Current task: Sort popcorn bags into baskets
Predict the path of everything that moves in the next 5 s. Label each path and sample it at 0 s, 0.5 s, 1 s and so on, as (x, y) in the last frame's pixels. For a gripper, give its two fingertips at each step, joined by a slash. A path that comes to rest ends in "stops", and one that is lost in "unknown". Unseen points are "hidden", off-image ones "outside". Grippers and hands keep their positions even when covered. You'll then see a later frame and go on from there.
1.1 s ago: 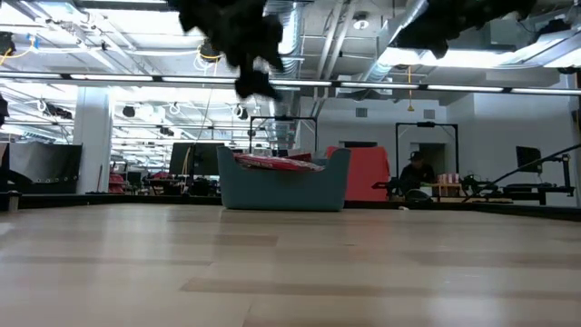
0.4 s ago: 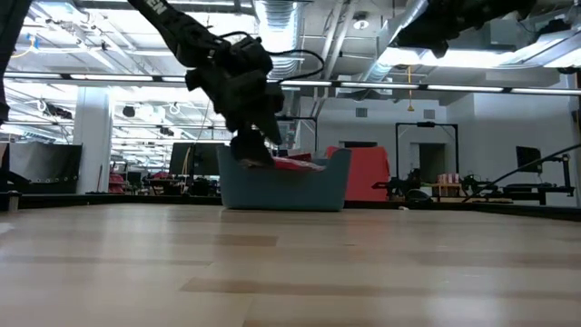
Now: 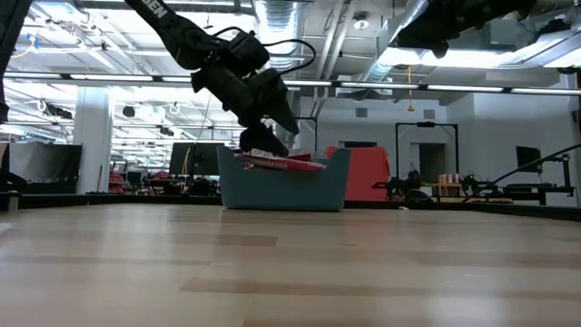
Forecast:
robot's left gripper: (291, 152)/(300, 131) (303, 157)/(306, 132) (314, 158)/(324, 144) (326, 115)/(331, 85) (251, 33)/(254, 4) (186, 66)/(187, 36) (156, 99)/(161, 72) (156, 112)/(161, 85) stops
robot's right gripper: (397, 34)/(397, 44) (398, 35)/(397, 44) (398, 35)/(397, 43) (397, 26)/(395, 36) (424, 9)/(420, 21) (418, 43)/(414, 56) (422, 59)/(417, 71) (425, 93)/(421, 105) (428, 120)/(426, 131) (441, 156)/(441, 166) (443, 158)/(443, 170)

